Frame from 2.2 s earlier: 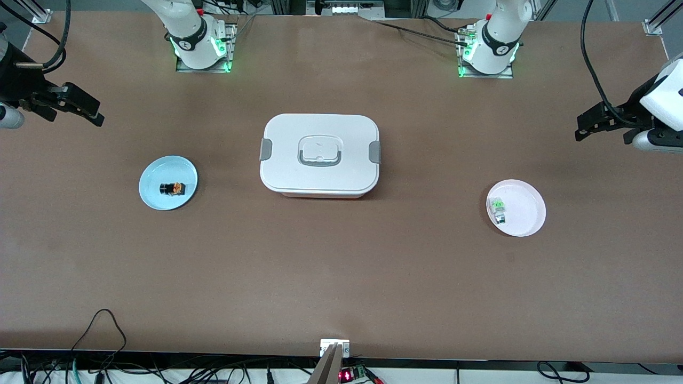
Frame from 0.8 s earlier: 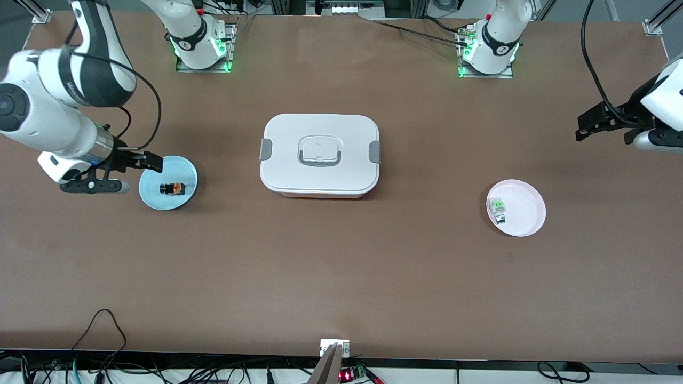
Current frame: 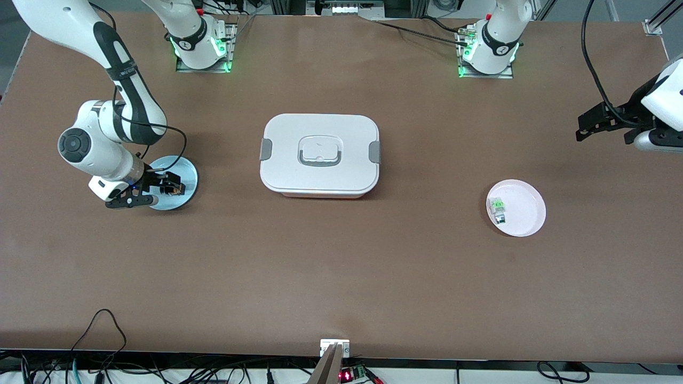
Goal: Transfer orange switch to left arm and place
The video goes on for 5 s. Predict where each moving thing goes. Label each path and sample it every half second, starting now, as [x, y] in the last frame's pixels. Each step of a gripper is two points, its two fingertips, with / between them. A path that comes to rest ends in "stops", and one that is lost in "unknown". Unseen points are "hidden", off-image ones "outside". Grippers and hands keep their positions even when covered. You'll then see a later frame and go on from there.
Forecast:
orange and black switch: [173, 189] [173, 189] [173, 189] [174, 187] [201, 174] [249, 159] [299, 142] [354, 122] [399, 101] [417, 89] [418, 87]
robot's left gripper: [579, 137]/[623, 140] [578, 137]/[623, 140] [577, 136]/[622, 140] [576, 135]/[621, 138] [571, 134]/[616, 138] [556, 134]/[596, 140] [526, 130]/[559, 138] [493, 112]/[513, 124] [464, 111]/[466, 116] [458, 112]/[453, 112] [437, 92]/[435, 92]
robot's right gripper: [148, 190]/[176, 187] [155, 191]/[182, 189] [158, 190]/[184, 188] [162, 191]/[183, 190] [178, 183]/[200, 176] [228, 180]/[247, 163] [293, 159]/[311, 134] [352, 140]/[370, 113] [400, 115]/[417, 87] [414, 104]/[432, 76] [415, 104]/[432, 76]

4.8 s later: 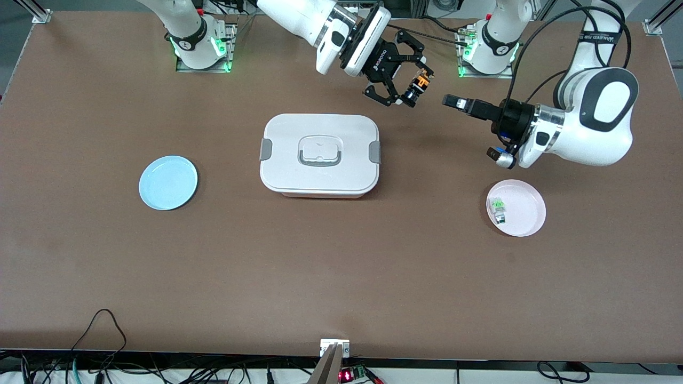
orange and black switch: [418, 87] [418, 87] [418, 87] [420, 86] [430, 91] [454, 108] [479, 131] [503, 156] [525, 189] [524, 202] [522, 201]
robot's left gripper: [446, 99]/[443, 99] [425, 89]/[425, 90] [414, 86]/[415, 86] [413, 84]/[414, 84] [420, 86]/[421, 86] [448, 114]/[451, 114] [472, 133]/[481, 134] [499, 156]/[510, 157] [518, 190]/[529, 191] [518, 205]/[530, 206] [515, 205]/[537, 206]
robot's right gripper: [414, 104]/[432, 76] [415, 104]/[432, 76] [415, 104]/[432, 76] [416, 104]/[434, 75] [413, 104]/[437, 66] [407, 113]/[432, 75] [363, 163]/[387, 133] [309, 187]/[329, 157] [209, 186]/[230, 160] [132, 162]/[163, 144] [96, 131]/[135, 125]

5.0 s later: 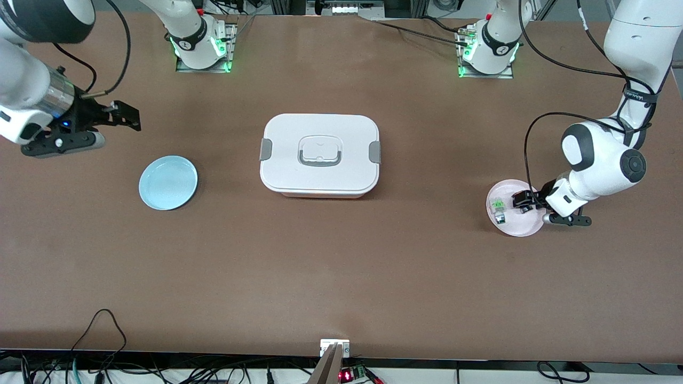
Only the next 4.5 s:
robot's left gripper: [515, 205]/[536, 206] [519, 199]/[545, 202] [554, 185]/[586, 189] [591, 142]/[637, 150] [596, 126]/[646, 134] [591, 128]/[640, 135] [589, 128]/[637, 134] stops
robot's right gripper: [98, 133]/[136, 127] [74, 115]/[117, 113] [68, 120]/[110, 121] [62, 121]/[103, 122] [61, 124]/[103, 125] [58, 109]/[102, 108] [58, 113]/[102, 112] [70, 93]/[113, 93] [73, 73]/[119, 71] [68, 74]/[115, 72]

